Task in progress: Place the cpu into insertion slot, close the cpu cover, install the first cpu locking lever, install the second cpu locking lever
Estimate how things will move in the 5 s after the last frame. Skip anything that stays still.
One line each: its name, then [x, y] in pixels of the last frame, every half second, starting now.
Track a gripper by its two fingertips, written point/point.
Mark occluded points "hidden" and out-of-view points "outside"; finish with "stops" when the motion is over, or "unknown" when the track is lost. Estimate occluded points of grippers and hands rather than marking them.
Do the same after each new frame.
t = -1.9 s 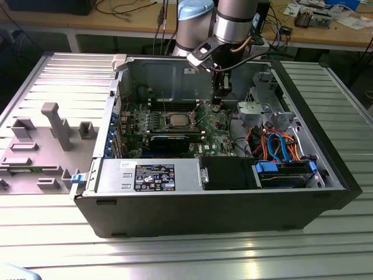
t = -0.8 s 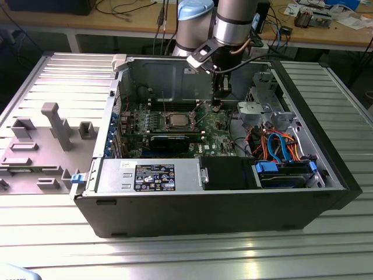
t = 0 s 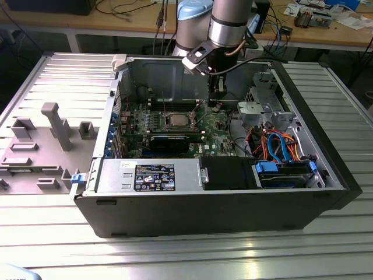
metal CPU cover: [200, 112] [200, 112] [199, 111] [198, 111] [197, 111] [196, 111] [195, 110] [194, 110] [194, 110] [192, 110] [183, 116]
gripper: [213, 106]/[213, 106] [210, 106]/[210, 106] [208, 106]/[208, 106] [207, 106]/[207, 106] [206, 106]/[206, 106] [205, 106]/[205, 106] [203, 106]/[203, 106] [202, 106]/[202, 106] [201, 106]/[201, 106] stops

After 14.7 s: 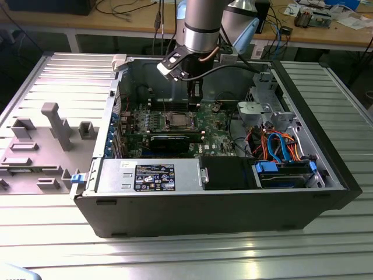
gripper: [191, 110]/[191, 110] [191, 110]/[191, 110] [191, 110]/[191, 110] [191, 110]/[191, 110] [191, 110]/[191, 110] [191, 110]/[191, 110] [190, 110]/[190, 110] [188, 110]/[188, 110] [186, 111]/[186, 110] [185, 111]/[185, 111] [182, 113]/[182, 113]

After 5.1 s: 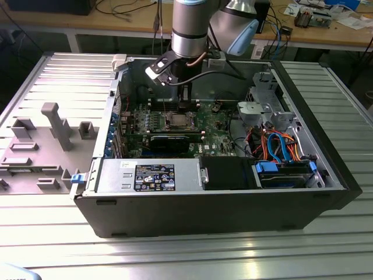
gripper: [181, 113]/[181, 113] [178, 114]/[178, 114] [175, 116]/[175, 116] [172, 117]/[172, 117] [172, 119]/[172, 119] [173, 118]/[173, 118] [174, 115]/[174, 115] [174, 114]/[174, 114] stops

